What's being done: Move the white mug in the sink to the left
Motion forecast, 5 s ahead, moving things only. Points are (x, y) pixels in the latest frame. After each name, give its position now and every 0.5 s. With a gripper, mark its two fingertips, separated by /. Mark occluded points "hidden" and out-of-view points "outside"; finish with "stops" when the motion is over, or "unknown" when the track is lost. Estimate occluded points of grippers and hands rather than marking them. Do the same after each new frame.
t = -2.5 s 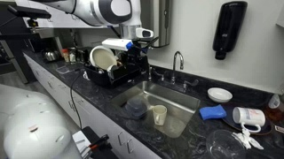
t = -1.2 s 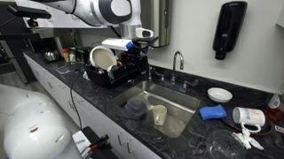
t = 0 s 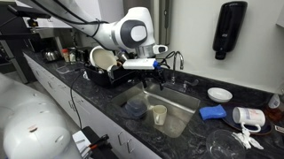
off-white mug: (160, 115) (160, 115) (160, 115) (160, 115) (160, 115) (160, 115) (160, 115) (160, 115) (161, 113) (161, 105) (161, 99)
gripper: (162, 89)/(146, 87) (166, 92)/(150, 94) (167, 103)/(152, 104) (168, 109)/(154, 107) (165, 113)/(151, 110) (161, 117)/(147, 114) (158, 121)/(148, 118) (157, 120)/(154, 119) (160, 117)/(157, 116) (163, 104)/(160, 104) (161, 96)/(158, 96)

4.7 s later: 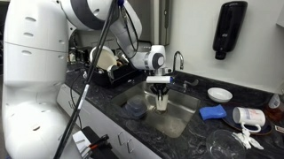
off-white mug: (162, 101) (160, 97) (159, 93) (158, 93) (158, 95) (156, 97) (155, 93) (154, 96) (153, 98) stops
gripper: (162, 99)/(160, 99) (160, 95)/(158, 95) (160, 90)/(158, 91) (160, 90)/(158, 91) (160, 93)/(157, 93) (159, 94)/(156, 94) (156, 89)/(154, 89) (155, 95)/(153, 95) (155, 96)/(153, 96) (154, 102)/(152, 102) (155, 102)/(153, 102)

